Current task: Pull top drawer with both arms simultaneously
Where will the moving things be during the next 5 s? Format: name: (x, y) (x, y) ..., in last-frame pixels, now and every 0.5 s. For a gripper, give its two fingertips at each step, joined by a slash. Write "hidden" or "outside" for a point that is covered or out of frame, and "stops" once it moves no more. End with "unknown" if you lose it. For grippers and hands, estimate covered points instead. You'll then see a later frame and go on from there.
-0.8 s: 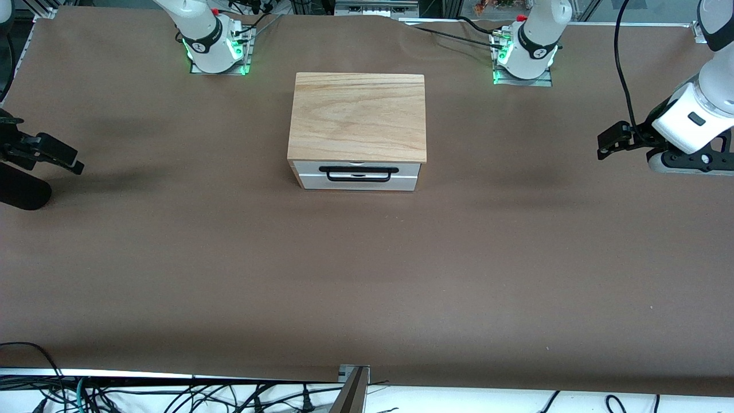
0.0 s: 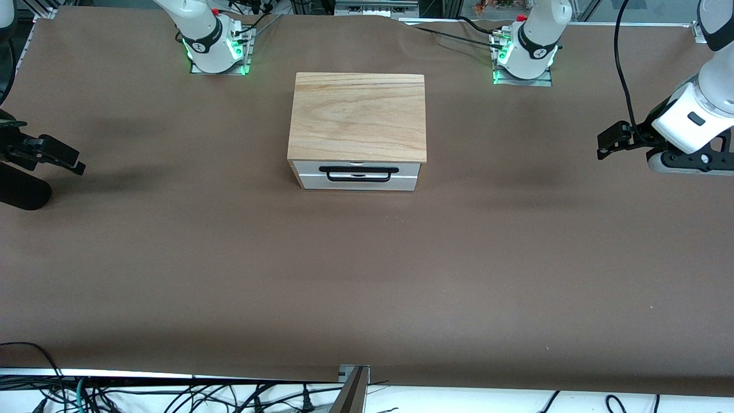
robot's left gripper: (600, 155)/(645, 157) (599, 153)/(644, 156) (597, 153)/(642, 155) (593, 153)/(637, 155) (536, 159)/(569, 165) (462, 185)/(482, 194) (418, 192)/(429, 206) (390, 184)/(392, 199) (373, 177)/(373, 189) (384, 180)/(385, 190) (379, 178)/(380, 184)
robot's right gripper: (37, 166)/(80, 170) (36, 166)/(80, 170) (36, 166)/(80, 170) (38, 167)/(82, 171) (109, 188)/(146, 189) (193, 203)/(210, 202) (250, 216)/(252, 208) (306, 204)/(305, 193) (324, 185)/(323, 171) (339, 178)/(337, 165) (341, 177)/(340, 168)

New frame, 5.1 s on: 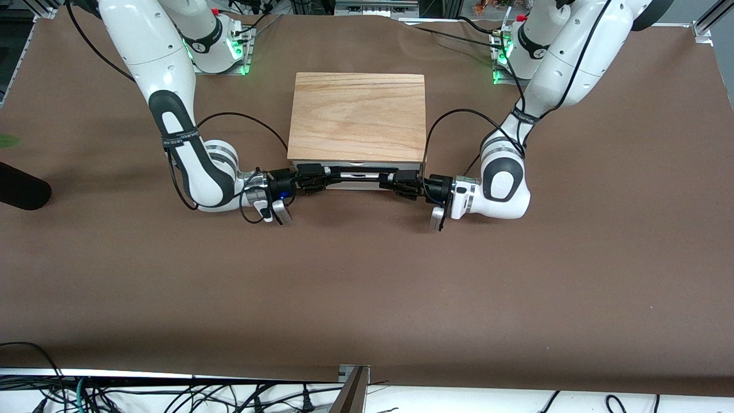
white-fronted wooden top drawer with black handle: (357, 130) (357, 130) (356, 135) (356, 140) (356, 147) (356, 163) (355, 175) (354, 183) stops
robot's left gripper: (378, 177)/(379, 183) (377, 173)/(377, 175) (376, 173)/(377, 175) (375, 181)/(376, 182) (372, 195)/(373, 196) (373, 210)/(374, 211) (373, 223)/(374, 224) (371, 232)/(372, 232) (369, 225)/(374, 231) (373, 225)/(381, 235) (409, 235)/(424, 251)
robot's right gripper: (342, 177)/(341, 168) (340, 177)/(339, 173) (339, 177)/(338, 174) (338, 184)/(337, 182) (336, 199)/(336, 197) (337, 216)/(337, 213) (337, 230)/(337, 227) (336, 238)/(335, 236) (316, 263)/(315, 256) (276, 271)/(283, 265) (226, 262)/(246, 259)

